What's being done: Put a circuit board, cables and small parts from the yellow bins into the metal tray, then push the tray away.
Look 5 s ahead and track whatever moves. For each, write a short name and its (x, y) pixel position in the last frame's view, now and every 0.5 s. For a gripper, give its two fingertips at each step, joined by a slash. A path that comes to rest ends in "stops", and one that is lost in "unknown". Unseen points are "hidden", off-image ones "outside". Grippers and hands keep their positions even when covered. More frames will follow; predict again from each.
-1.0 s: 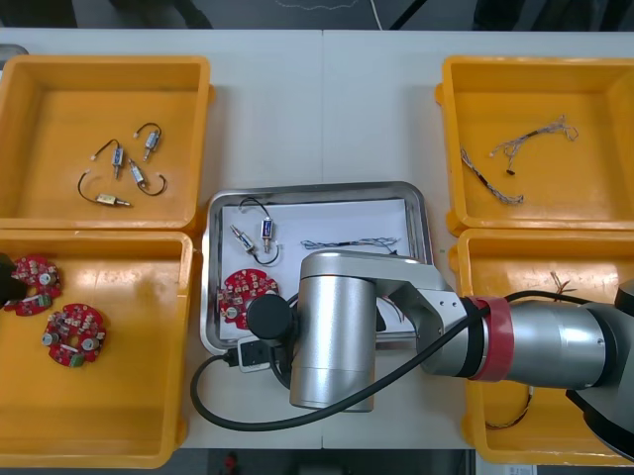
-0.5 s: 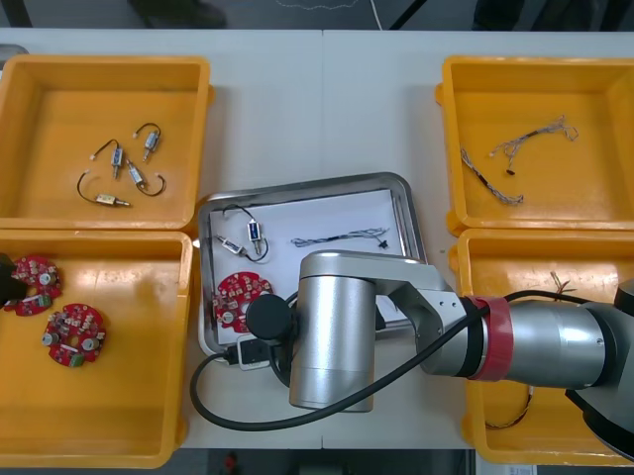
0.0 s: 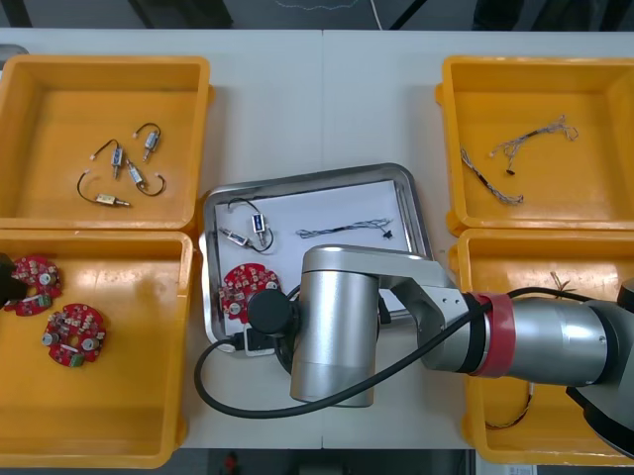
metal tray: (317, 254) (333, 245) (335, 239) (330, 224) (328, 194) (326, 164) (324, 135) (325, 113) (327, 96) stops
right gripper: (334, 321)/(334, 332) (334, 312)/(334, 324) (332, 308)/(331, 319) (329, 292)/(328, 304) (328, 257)/(327, 268) (327, 221)/(326, 233) (326, 188)/(325, 200) (325, 164)/(324, 176) (328, 146)/(326, 160) (332, 139)/(327, 165) (330, 139)/(325, 173)

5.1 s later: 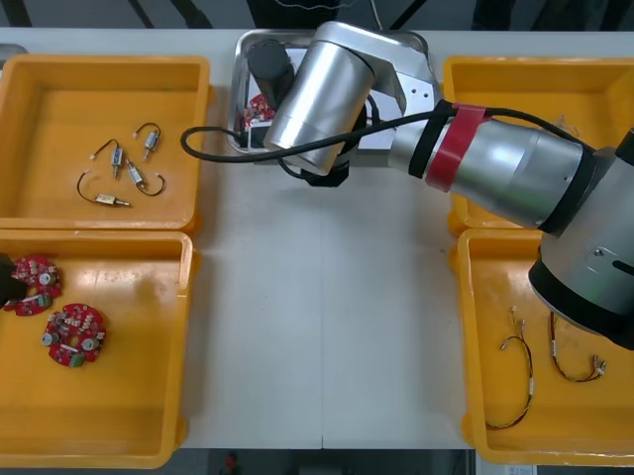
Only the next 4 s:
right gripper: (330, 139)/(325, 175) (352, 168)/(342, 208) (390, 214)/(373, 251) (474, 219)/(487, 247) (580, 242)/(593, 263) (594, 254)/(603, 271) (609, 265)/(612, 280) (615, 269)/(616, 283) (615, 269)/(616, 283)

